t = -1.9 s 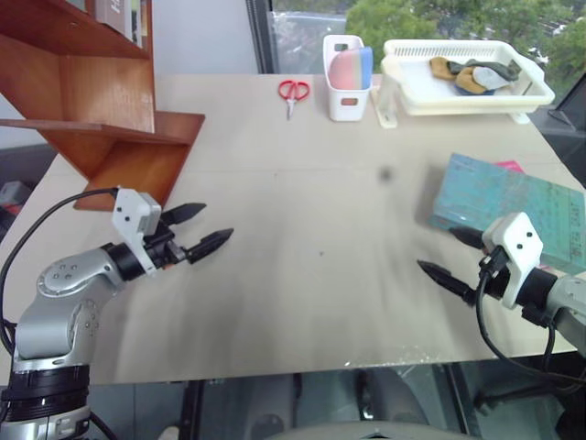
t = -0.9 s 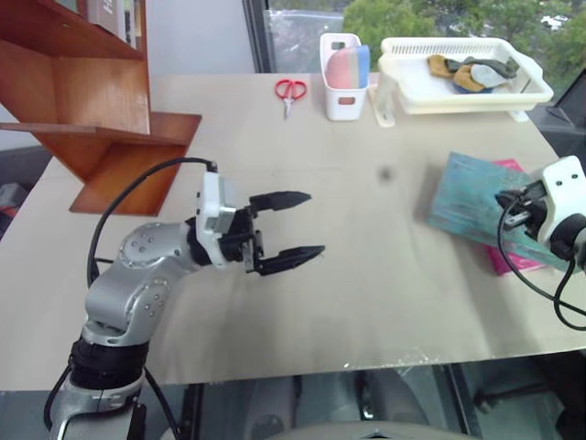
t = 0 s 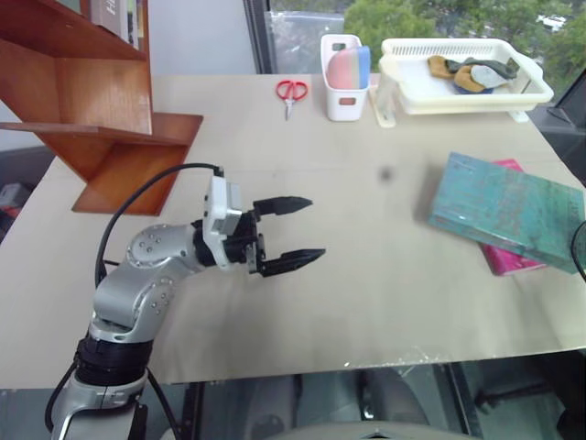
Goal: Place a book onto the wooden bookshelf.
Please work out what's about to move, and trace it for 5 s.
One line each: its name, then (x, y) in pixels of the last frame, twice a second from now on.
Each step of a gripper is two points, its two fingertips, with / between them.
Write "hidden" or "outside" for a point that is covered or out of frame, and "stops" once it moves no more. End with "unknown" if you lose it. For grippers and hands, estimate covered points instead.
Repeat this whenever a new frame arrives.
thick teal book: (510, 211) (510, 211) (495, 212) (489, 211) (489, 208) (489, 207) (487, 206) (474, 201) (466, 198) (436, 192) (405, 189)
pink paperback book: (513, 214) (513, 214) (506, 215) (504, 215) (506, 213) (506, 212) (503, 211) (492, 213) (489, 214) (461, 210) (429, 206)
left gripper: (313, 203)/(326, 250) (310, 205)/(324, 253) (308, 205)/(323, 252) (307, 203)/(322, 250) (305, 203)/(321, 249) (303, 203)/(320, 248) (305, 203)/(322, 249) (305, 201)/(323, 248) (305, 201)/(322, 248) (301, 202)/(320, 248) (297, 204)/(315, 250)
right gripper: outside outside (549, 214)/(551, 221) (545, 212)/(547, 217) (572, 199)/(574, 204) (580, 220)/(580, 224) (566, 227)/(566, 231) (545, 224)/(546, 229) (531, 213)/(532, 218) (505, 211)/(505, 215) (474, 207)/(474, 211)

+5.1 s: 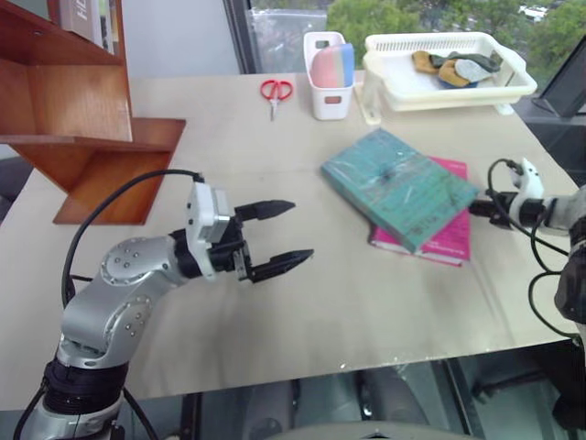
thick teal book: (398, 189) (353, 183) (351, 182) (347, 178) (337, 170) (338, 192) (341, 194) (343, 194) (345, 194) (346, 194) (327, 139)
pink paperback book: (423, 205) (379, 200) (373, 200) (369, 200) (365, 199) (369, 202) (369, 202) (371, 202) (372, 203) (374, 203) (366, 204)
left gripper: (296, 204)/(314, 251) (255, 209)/(275, 254) (245, 212)/(267, 252) (240, 217)/(264, 253) (242, 224)/(263, 260) (236, 212)/(260, 244) (247, 209)/(271, 230) (273, 200)/(287, 222) (298, 192)/(304, 214) (322, 193)/(319, 205) (280, 148)/(286, 165)
right gripper: (468, 206)/(468, 210) (420, 203)/(420, 206) (422, 214)/(422, 217) (409, 217)/(410, 222) (359, 183)/(363, 189) (374, 208)/(373, 213) (378, 189)/(372, 202) (399, 199)/(382, 223) (419, 210)/(393, 244) (436, 217)/(401, 259) (422, 200)/(391, 244)

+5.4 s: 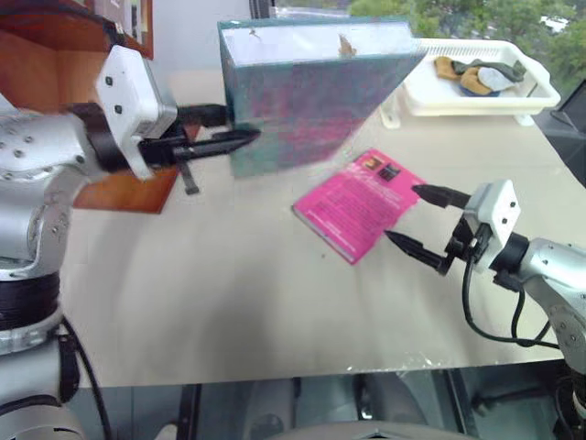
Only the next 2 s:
thick teal book: (311, 94) (121, 80) (73, 111) stops
pink paperback book: (360, 204) (360, 204) (351, 201) stops
left gripper: (245, 112)/(260, 132) outside outside outside (229, 209)/(258, 230)
right gripper: (411, 187)/(384, 231) (389, 168)/(369, 212) (365, 137)/(341, 191) (361, 136)/(337, 189) (400, 197)/(377, 236)

